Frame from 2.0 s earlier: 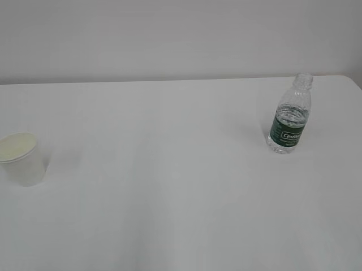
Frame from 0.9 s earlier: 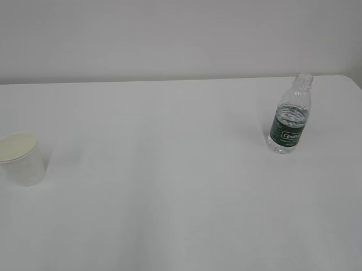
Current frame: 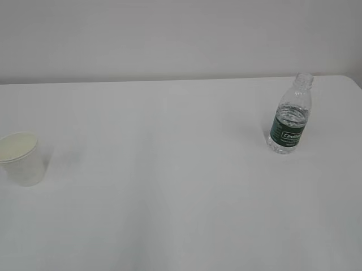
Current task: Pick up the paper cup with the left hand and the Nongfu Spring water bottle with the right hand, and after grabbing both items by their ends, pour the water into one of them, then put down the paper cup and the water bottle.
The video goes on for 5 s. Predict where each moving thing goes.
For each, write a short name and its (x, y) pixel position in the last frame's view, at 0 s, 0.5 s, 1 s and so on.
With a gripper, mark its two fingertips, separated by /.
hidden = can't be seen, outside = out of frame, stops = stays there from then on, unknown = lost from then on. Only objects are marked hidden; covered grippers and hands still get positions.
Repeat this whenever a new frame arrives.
robot's left gripper: outside outside outside outside outside outside outside outside outside/(15, 167) outside/(28, 196) (1, 191)/(30, 195)
robot's right gripper: outside outside outside outside outside outside outside (324, 108)/(357, 101) (311, 142)/(341, 137) (303, 161)/(335, 157) (286, 148)/(319, 144)

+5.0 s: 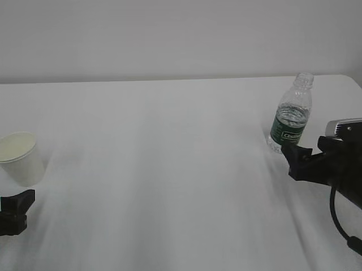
clear water bottle with green label: (291, 116) (291, 116) (291, 116) (291, 116) (291, 116) (291, 116) (291, 115) (292, 115) (286, 115) (297, 105) (302, 109)
robot's left gripper: (1, 191)/(30, 195) (1, 191)/(30, 195) (1, 191)/(30, 194) (1, 191)/(30, 194) (1, 191)/(30, 194) (1, 191)/(30, 195) (3, 202)/(32, 206) (4, 201)/(33, 205) (7, 197)/(36, 201) (7, 197)/(36, 201) (1, 194)/(39, 198)
robot's right gripper: (285, 147)/(318, 143) (280, 144)/(312, 142) (277, 138)/(307, 136) (271, 135)/(300, 134) (269, 124)/(297, 122) (268, 123)/(295, 122) (270, 123)/(293, 122) (272, 123)/(291, 122) (268, 125)/(286, 122) (276, 113)/(295, 107) (279, 121)/(299, 115)

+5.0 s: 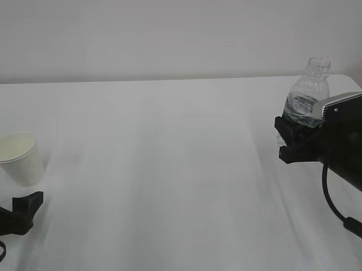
white paper cup: (22, 159) (23, 158) (26, 154) (26, 154) (26, 154) (26, 154) (25, 154) (27, 153) (37, 148) (53, 133) (94, 149)
clear water bottle with green label: (303, 110) (303, 115) (303, 115) (303, 115) (303, 115) (303, 115) (303, 115) (303, 115) (303, 116) (303, 116) (309, 114)
robot's left gripper: (2, 193)/(39, 197) (3, 165)/(41, 165) (3, 164)/(41, 162) (6, 162)/(43, 159) (11, 160)/(47, 157) (15, 154)/(50, 150) (15, 156)/(49, 151) (21, 155)/(46, 152) (34, 153)/(58, 153) (55, 134)/(77, 135) (102, 148)/(117, 156)
robot's right gripper: (279, 122)/(299, 116) (279, 128)/(299, 121) (279, 128)/(299, 121) (279, 128)/(299, 121) (279, 128)/(298, 121) (279, 128)/(298, 121) (279, 128)/(298, 121) (279, 128)/(298, 121) (279, 129)/(299, 123) (279, 129)/(299, 123) (285, 127)/(304, 122)

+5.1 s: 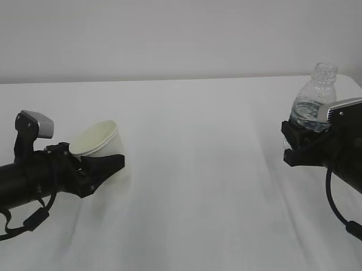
white paper cup: (101, 151) (121, 156) (149, 158) (183, 158) (199, 164) (216, 170) (222, 172) (222, 175) stops
clear water bottle with green label: (309, 114) (307, 115) (307, 114) (310, 112) (317, 109) (321, 109) (323, 109) (327, 108) (325, 113) (321, 117) (318, 124)
robot's left gripper: (106, 151)/(121, 159) (120, 165)/(131, 177) (163, 151)/(173, 168) (189, 155)/(200, 174) (198, 162)/(209, 183) (220, 166)/(231, 187) (221, 174)/(230, 195) (224, 172)/(234, 192) (226, 172)/(235, 192) (226, 171)/(235, 192) (229, 171)/(238, 191)
robot's right gripper: (285, 127)/(305, 122) (284, 128)/(303, 122) (282, 128)/(301, 122) (286, 127)/(306, 121) (293, 126)/(313, 119) (297, 128)/(318, 120) (296, 128)/(316, 119) (302, 129)/(323, 118) (301, 134)/(322, 122) (300, 139)/(319, 125) (303, 145)/(319, 127)

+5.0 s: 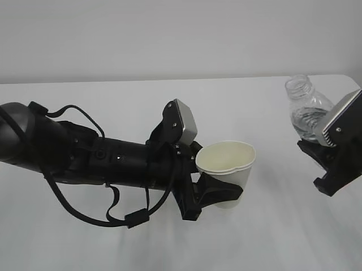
white paper cup: (225, 174) (228, 172) (236, 184) (238, 188) (237, 187) (238, 183) (238, 183) (241, 186) (244, 189) stops
clear water bottle with green label: (317, 124) (316, 120) (313, 122) (312, 123) (311, 122) (310, 121) stops
robot's left gripper: (229, 171)/(239, 191) (232, 169)/(242, 190) (241, 183)/(250, 206) (241, 184)/(250, 207) (239, 185)/(248, 207) (240, 180)/(249, 202) (239, 180)/(248, 201) (244, 185)/(254, 207) stops
robot's right gripper: (303, 145)/(319, 127) (304, 140)/(317, 119) (304, 140)/(317, 119) (305, 140)/(316, 117) (304, 133)/(313, 110) (303, 130)/(311, 106) (304, 128)/(310, 104) (304, 127)/(309, 102) (304, 124)/(308, 99) (304, 122)/(307, 98) (304, 121)/(307, 96)

